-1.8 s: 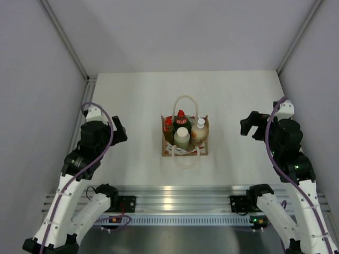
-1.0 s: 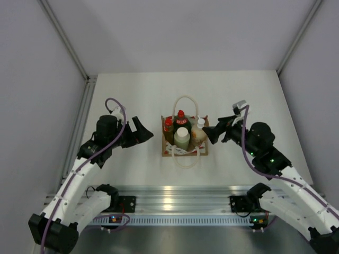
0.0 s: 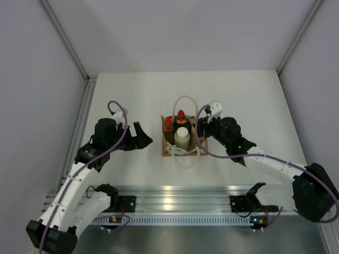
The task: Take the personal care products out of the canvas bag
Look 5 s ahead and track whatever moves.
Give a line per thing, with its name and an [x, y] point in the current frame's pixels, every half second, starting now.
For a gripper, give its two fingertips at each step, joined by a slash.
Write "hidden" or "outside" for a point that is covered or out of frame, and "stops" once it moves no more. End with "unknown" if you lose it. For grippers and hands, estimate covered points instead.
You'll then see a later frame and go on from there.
cream pump bottle: [200, 133] [200, 133] [200, 133] [200, 131] [200, 124] [202, 114] [215, 109] [226, 106] [233, 105] [237, 105] [239, 105]
robot's right gripper: [194, 124]/[203, 119] [194, 121]/[198, 119] [194, 121]/[198, 118] [195, 118]/[199, 115] [196, 106]/[201, 103] [201, 93]/[207, 90] [213, 88]/[219, 86] [230, 83]/[236, 81] [236, 86]/[242, 85] [240, 89]/[246, 88] [236, 86]/[255, 85]

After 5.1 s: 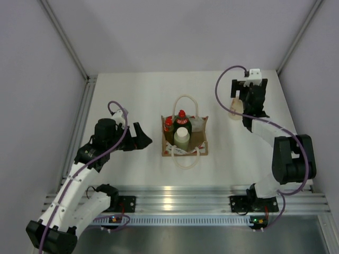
robot's left gripper: [136, 142]/[151, 140] [134, 122]/[152, 121] [155, 117]/[176, 119] [160, 119]/[178, 122] [161, 117]/[178, 120] [164, 118]/[176, 121] [166, 118]/[173, 119] [166, 117]/[173, 119] [167, 117]/[173, 119] [167, 113]/[174, 114] [165, 104]/[172, 105]
robot's right gripper: [236, 85]/[256, 84] [229, 96]/[248, 94] [227, 128]/[243, 126] stops

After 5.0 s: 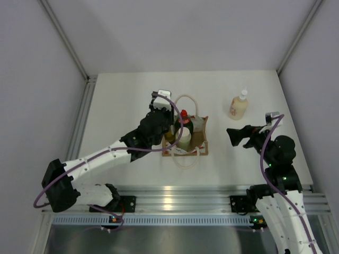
yellow bottle with red cap: [167, 126] [163, 117] [153, 108] [144, 104] [141, 103] [137, 103] stops
robot's left gripper: [165, 104]/[172, 105] [159, 90]/[167, 91] [147, 81]/[155, 81] [124, 78]/[132, 76] [124, 85]/[130, 84] [127, 88]/[133, 87] [122, 88]/[138, 84] [117, 81]/[134, 73] [135, 103]/[154, 98] [130, 128]/[149, 127] [121, 136]/[140, 134]
robot's right gripper: [228, 128]/[245, 126] [228, 128]/[245, 126] [228, 128]/[245, 126] [227, 131]/[244, 128] [226, 134]/[242, 130] [225, 135]/[241, 131] [225, 135]/[241, 131] [221, 134]/[235, 129] [206, 125]/[218, 120] [182, 119]/[195, 111] [175, 116]/[188, 108]

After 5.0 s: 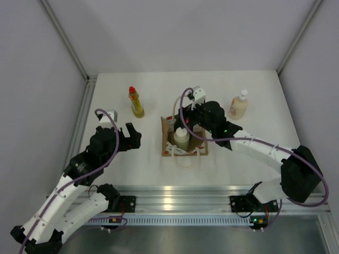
dark green bottle with red cap: [183, 126] [183, 126] [183, 126] [183, 126] [184, 126] [186, 125] [189, 122] [189, 115] [197, 108] [214, 104] [233, 117]
robot's right gripper: [175, 116]/[188, 108] [175, 114]/[185, 107] [176, 114]/[184, 110] [177, 113]/[182, 110] [179, 115]/[183, 112] [181, 114]/[186, 111] [182, 109]/[186, 105] [182, 99]/[187, 96] [189, 88]/[195, 85] [211, 81]/[218, 79] [235, 97]/[241, 97]

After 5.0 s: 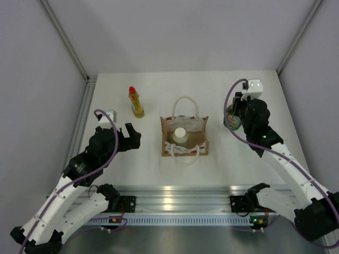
dark green bottle with red cap: [233, 116] [231, 128] [231, 131] stops
pale green bottle with white cap: [181, 139] [181, 139] [181, 139] [181, 139] hidden hidden hidden hidden hidden hidden [179, 128]
robot's left gripper: [120, 136]/[140, 134] [121, 136]/[140, 134] [121, 136]/[141, 134] [134, 140]/[153, 140] [161, 130]/[180, 136] [170, 129]/[188, 136] [171, 134]/[189, 141] [172, 135]/[189, 142] [174, 136]/[188, 141] [173, 134]/[187, 139] [172, 124]/[187, 130]
robot's right gripper: [235, 98]/[241, 97] [233, 112]/[239, 112] [229, 107]/[248, 107] [232, 108]/[252, 108] [225, 127]/[241, 123] [221, 137]/[236, 132] stops

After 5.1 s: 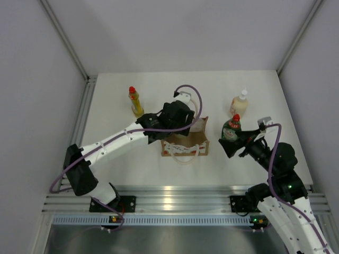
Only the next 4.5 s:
pale green bottle with white cap: [179, 128] hidden [133, 101] [128, 125] [131, 135] [132, 134] stops
robot's left gripper: [172, 121]/[187, 126] [165, 103]/[182, 106] [120, 96]/[136, 91] [118, 124]/[132, 118] [120, 135]/[134, 129] [122, 133]/[135, 127] [122, 129]/[139, 121] [116, 120]/[136, 115] [99, 126]/[121, 122] [85, 137]/[108, 131]
robot's right gripper: [220, 139]/[235, 131] [220, 139]/[236, 131] [221, 139]/[236, 132] [222, 140]/[237, 133] [223, 140]/[239, 134] [223, 140]/[239, 133] [229, 134]/[247, 131] [242, 126]/[264, 127] [253, 130]/[278, 129] [261, 137]/[287, 137]

